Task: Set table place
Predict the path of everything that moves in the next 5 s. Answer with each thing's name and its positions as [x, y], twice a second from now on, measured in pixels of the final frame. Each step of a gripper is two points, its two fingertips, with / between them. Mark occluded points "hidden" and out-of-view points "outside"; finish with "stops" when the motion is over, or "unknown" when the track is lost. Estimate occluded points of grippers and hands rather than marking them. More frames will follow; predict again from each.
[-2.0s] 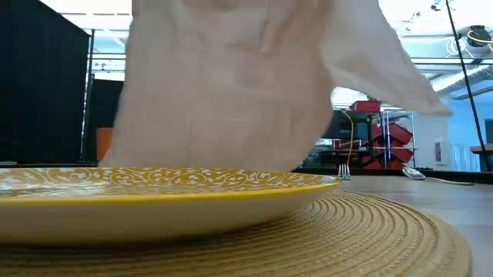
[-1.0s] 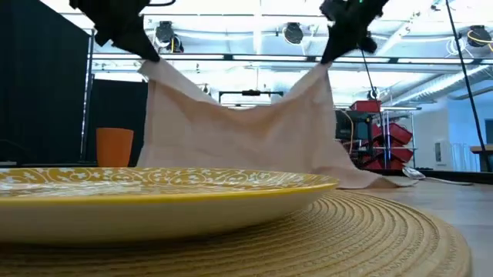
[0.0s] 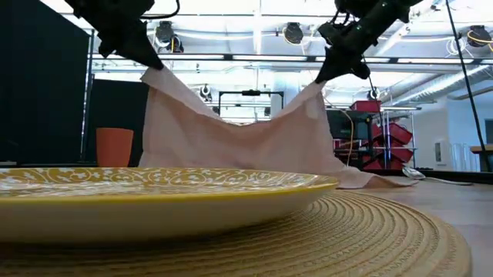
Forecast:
pale pink cloth napkin: [246, 142] [246, 143] [246, 145] [248, 145] [254, 149] [257, 150] [258, 154] [258, 159] [258, 165] stops
left gripper: [159, 70]/[163, 67] [159, 70]/[163, 67] [159, 70]/[163, 67] [156, 76]/[160, 74] [153, 97]/[158, 95] [150, 106]/[156, 103] [146, 114]/[151, 111] [140, 126]/[145, 124] [133, 138]/[139, 137] [130, 145]/[135, 144] [130, 148]/[136, 147]
right gripper: [315, 82]/[319, 84] [318, 88]/[322, 90] [320, 95]/[325, 97] [347, 99]/[351, 100] [369, 100]/[373, 101] [382, 99]/[387, 100] [381, 99]/[387, 99] [376, 100]/[382, 100] [371, 100]/[376, 101] stops

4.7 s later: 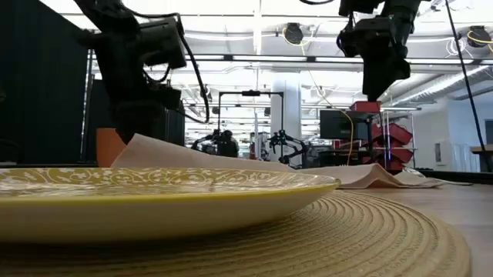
pale pink cloth napkin: [258, 168] [258, 168] [257, 171] [250, 173] [248, 173] [248, 173] [248, 173] [248, 173] [251, 173] stops
left gripper: [129, 145]/[135, 145] [130, 150]/[136, 149] [132, 154]/[139, 153] [132, 158]/[139, 157] [132, 160]/[139, 159] [133, 160]/[141, 160] [136, 162]/[151, 161] [136, 162]/[151, 161] [136, 162]/[151, 161] [136, 162]/[151, 161] [145, 149]/[156, 148]
right gripper: [368, 101]/[374, 102] [368, 101]/[374, 102] [368, 101]/[374, 102] [351, 100]/[357, 101] [305, 104]/[311, 107] [262, 139]/[271, 142] [260, 167]/[271, 169] [267, 172]/[274, 174] [252, 153]/[259, 156] [238, 134]/[243, 139] [240, 116]/[244, 123]

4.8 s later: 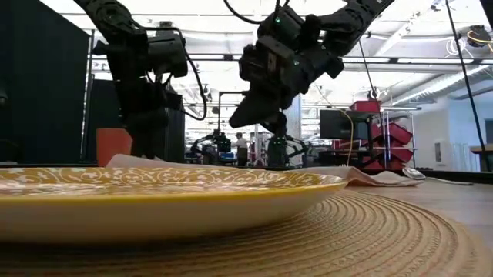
pale pink cloth napkin: [257, 173] [247, 165] [248, 166] [260, 173] [260, 173] [260, 173] [260, 173] [260, 173] [260, 173] [260, 173] [253, 169]
left gripper: [136, 162]/[151, 161] [157, 130]/[165, 129] [157, 125]/[163, 124] [146, 129]/[154, 128] [121, 138]/[129, 137] [109, 149]/[121, 150] [116, 153]/[129, 155] [112, 160]/[125, 162] [112, 163]/[125, 165] [121, 164]/[127, 164] [134, 142]/[141, 142]
right gripper: [229, 122]/[233, 129] [257, 107]/[261, 114] [277, 104]/[281, 111] [287, 113]/[291, 119] [288, 115]/[292, 121] [294, 124]/[299, 128] [303, 134]/[307, 137] stops

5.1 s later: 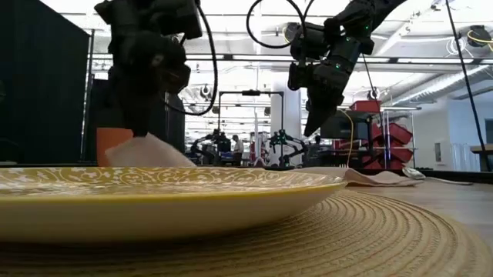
pale pink cloth napkin: [252, 168] [249, 168] [261, 174] stops
left gripper: [137, 137]/[144, 136] [115, 132]/[128, 130] [138, 133]/[144, 132] [192, 128]/[197, 125] [188, 141]/[192, 139] [194, 141]/[199, 139] stops
right gripper: [303, 134]/[307, 137] [304, 134]/[309, 137] [318, 139]/[324, 141] [358, 149]/[367, 151] [396, 164]/[404, 166] [392, 170]/[403, 172] [371, 149]/[383, 151] [378, 169]/[389, 171] [385, 176]/[397, 177] [387, 179]/[396, 179] [387, 180]/[394, 180]

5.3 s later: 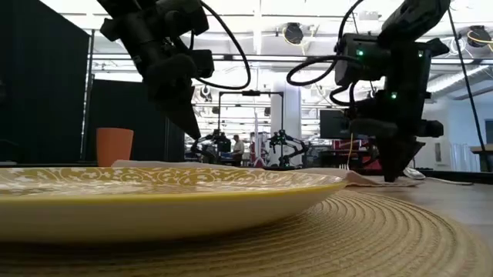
left gripper: [196, 141]/[200, 138] [196, 141]/[200, 138] [195, 141]/[200, 138] [195, 141]/[200, 138] [195, 141]/[200, 138] [203, 132]/[207, 130] [212, 121]/[217, 119] [243, 88]/[247, 85] [260, 95]/[266, 92] [257, 137]/[263, 134] [252, 135]/[257, 132]
right gripper: [387, 182]/[393, 182] [396, 174]/[402, 175] [406, 172]/[412, 173] [408, 174]/[413, 174] [413, 182]/[426, 180] [413, 184]/[425, 182] [412, 183]/[420, 183] [405, 182]/[411, 182] [386, 177]/[394, 178] [384, 177]/[392, 178] [383, 164]/[390, 165]

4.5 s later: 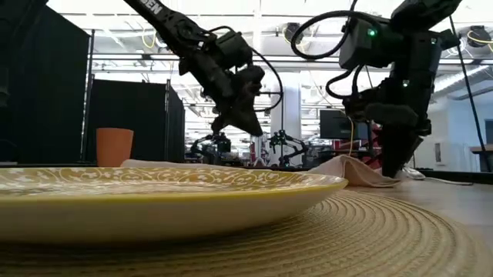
pale pink cloth napkin: [267, 172] [268, 172] [270, 172] [270, 172] [270, 173] [270, 173] [270, 173] [270, 173] [274, 174] [288, 169] [303, 167]
left gripper: [257, 137]/[263, 134] [252, 135]/[257, 132] [244, 130]/[248, 127] [231, 120]/[235, 117] [217, 109]/[222, 106] [216, 107]/[221, 105] [216, 107]/[221, 105] [216, 108]/[220, 105] [216, 108]/[220, 105] [219, 105]/[223, 103] [247, 135]/[253, 133]
right gripper: [384, 177]/[392, 178] [383, 164]/[390, 165] [363, 155]/[369, 156] [314, 151]/[322, 155] [265, 147]/[274, 153] [263, 156]/[282, 165] [267, 165]/[284, 171] [270, 174]/[286, 177] [277, 177]/[285, 178] [289, 150]/[298, 154] [300, 142]/[311, 145]

